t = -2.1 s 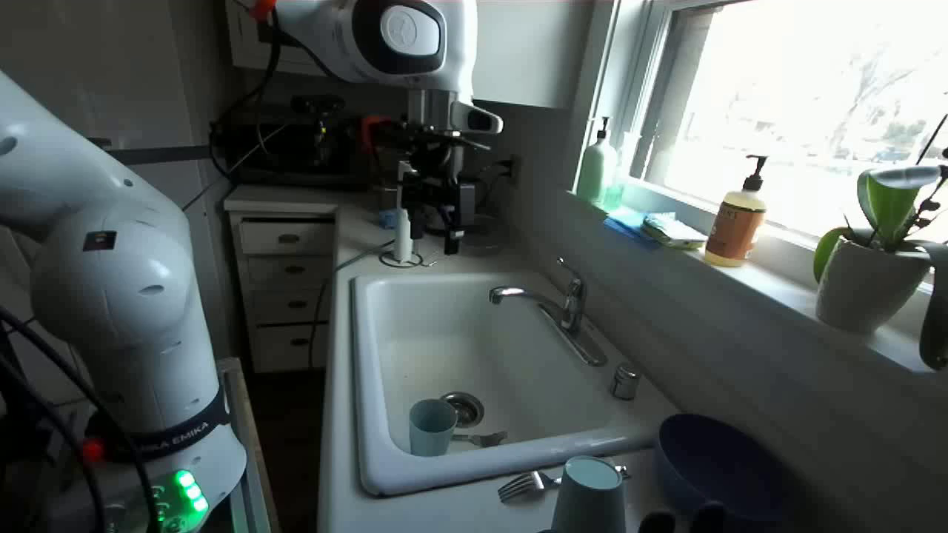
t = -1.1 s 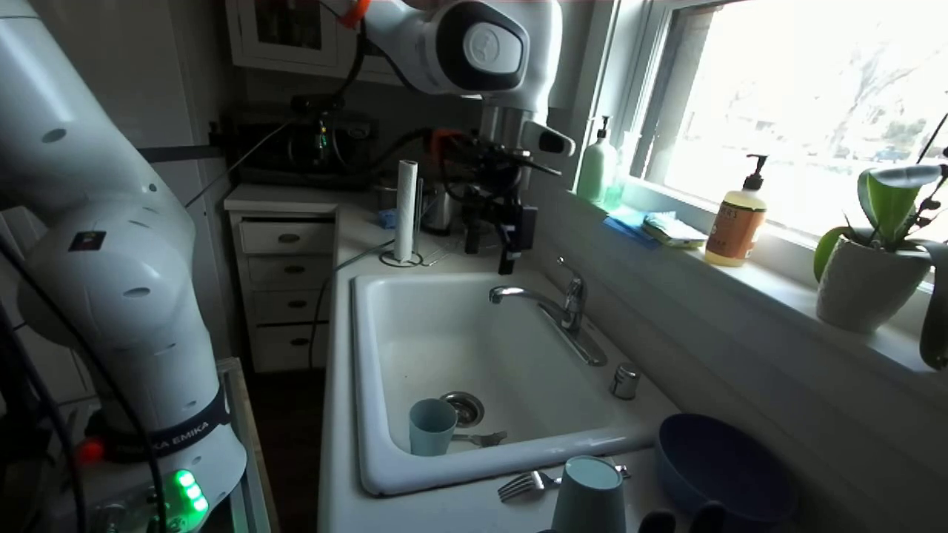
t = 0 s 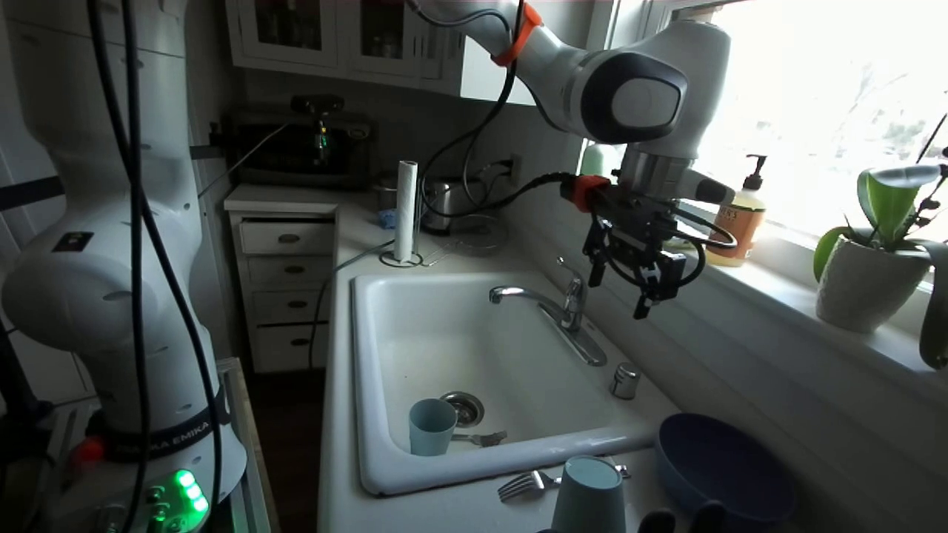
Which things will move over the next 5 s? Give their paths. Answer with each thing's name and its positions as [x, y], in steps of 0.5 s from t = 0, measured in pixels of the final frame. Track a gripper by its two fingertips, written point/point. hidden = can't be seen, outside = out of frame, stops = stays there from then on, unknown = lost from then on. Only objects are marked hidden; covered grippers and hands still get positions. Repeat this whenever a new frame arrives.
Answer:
gripper: [638, 318]/[596, 289] [695, 347]/[645, 311] [759, 419]/[691, 368] [763, 425]/[695, 374] [792, 489]/[715, 428] outside/[741, 476] outside/[736, 487] outside/[751, 501] [775, 525]/[772, 522] outside/[761, 508] outside/[763, 526]

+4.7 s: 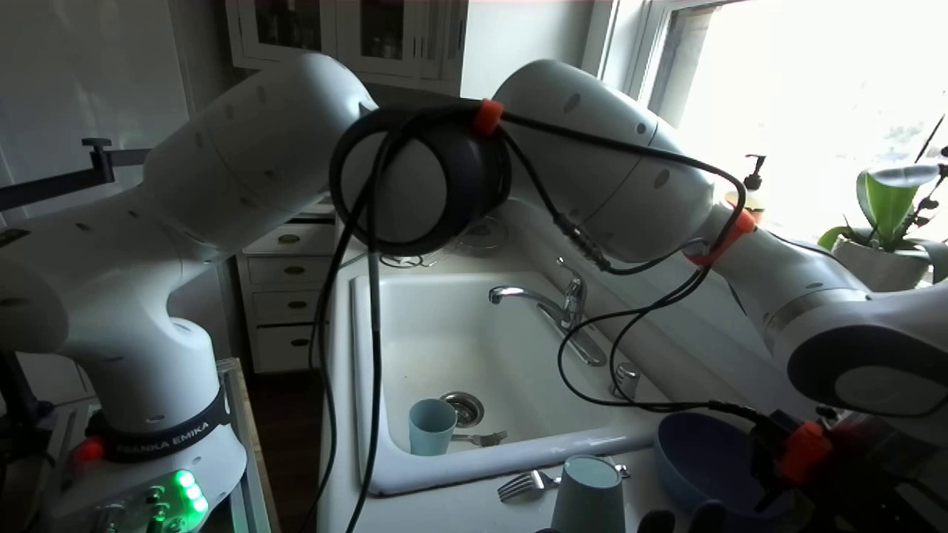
blue bowl: [724, 471] [720, 469] [705, 459] [688, 421] [658, 385] [608, 387] [554, 388] [527, 383] [507, 392] [475, 400] [457, 395]
gripper: outside/[758, 511] [770, 527]/[766, 523] [746, 515]/[742, 511] [731, 471]/[728, 468] [706, 429]/[703, 426] [668, 423]/[665, 420] [604, 426]/[601, 423] [563, 417]/[561, 415] [560, 423]/[557, 420] [525, 429]/[522, 427] [504, 409]/[501, 408]

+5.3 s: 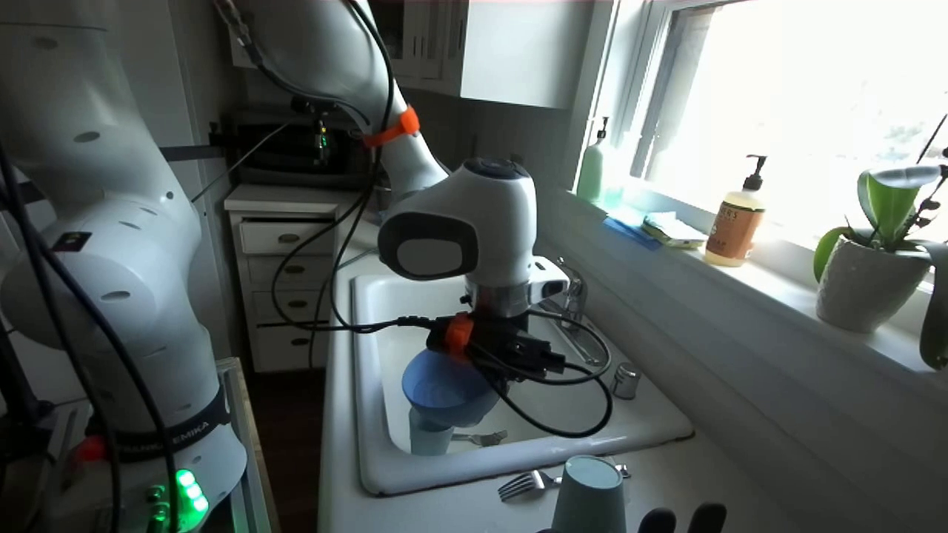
blue bowl: [452, 386] [471, 375] [478, 370] [476, 371] [471, 375] [468, 374] [468, 369] [474, 363] [475, 364] [471, 365] [467, 358]
gripper: [504, 391]/[501, 390] [526, 373]/[523, 372] [529, 366]/[526, 366] [526, 365]/[523, 365] [520, 369]/[517, 369] [516, 365]/[513, 365] [514, 358]/[511, 359] [521, 353]/[519, 353] [521, 354]/[518, 355] [518, 357]/[515, 357] [511, 349]/[509, 350]

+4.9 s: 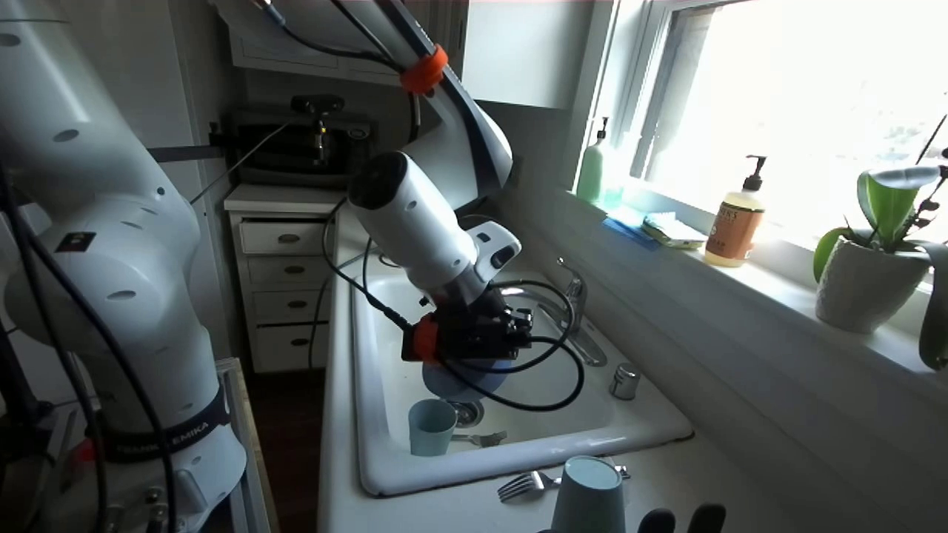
blue bowl: [468, 361] [465, 350] [471, 339] [475, 335] [479, 331] [480, 330] [483, 331] [482, 340] [480, 349] stops
gripper: [513, 351]/[510, 352] [509, 342]/[506, 342] [513, 328]/[510, 329] [519, 318]/[517, 319] [520, 317]/[518, 317] [522, 313]/[519, 314] [524, 310]/[522, 311] [521, 318]/[519, 319] [516, 331]/[514, 332] [513, 337]/[511, 338] [511, 338]/[509, 339]

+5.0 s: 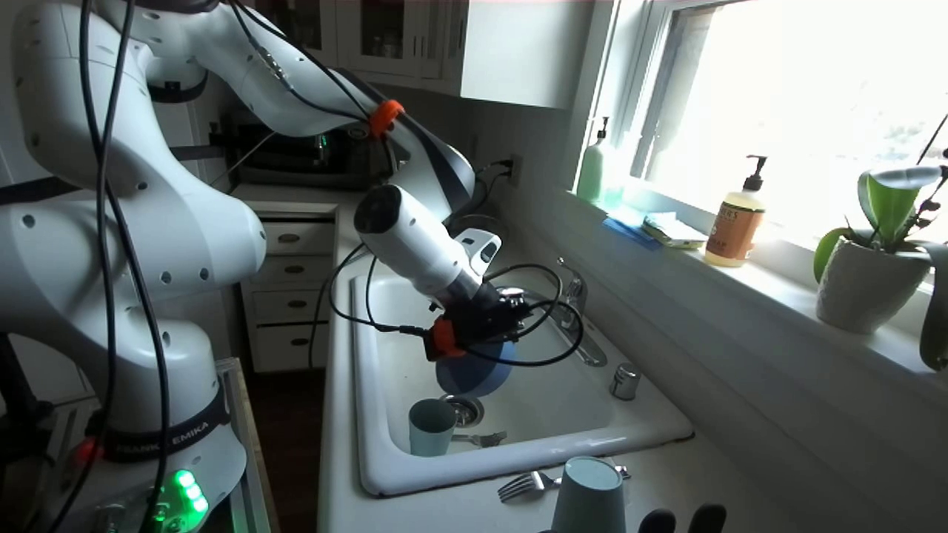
blue bowl: [476, 355] [473, 360] [471, 359] [470, 359] [469, 359] [468, 362] [466, 364] [463, 363] [458, 356] [452, 348] [449, 345]

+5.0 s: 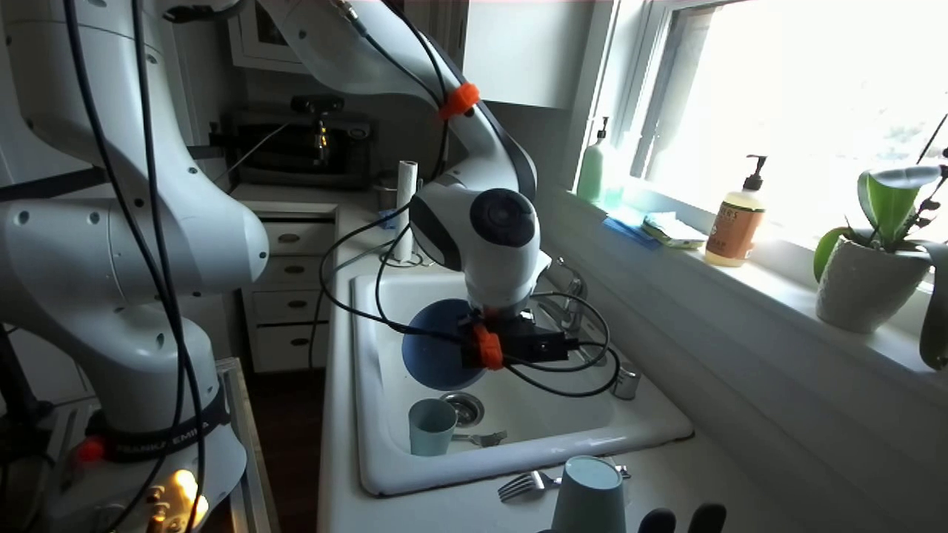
blue bowl: [449, 345] [453, 349] [450, 350] [440, 349] [429, 345] [428, 341] [430, 340] [432, 347] [443, 356] stops
gripper: [493, 342]/[490, 342] [498, 344]/[496, 344] [497, 344]/[494, 344] [481, 347]/[478, 348] [474, 343]/[471, 343] [473, 338]/[470, 338] [473, 335]/[471, 336] [473, 344]/[470, 344] [482, 354]/[479, 354] stops

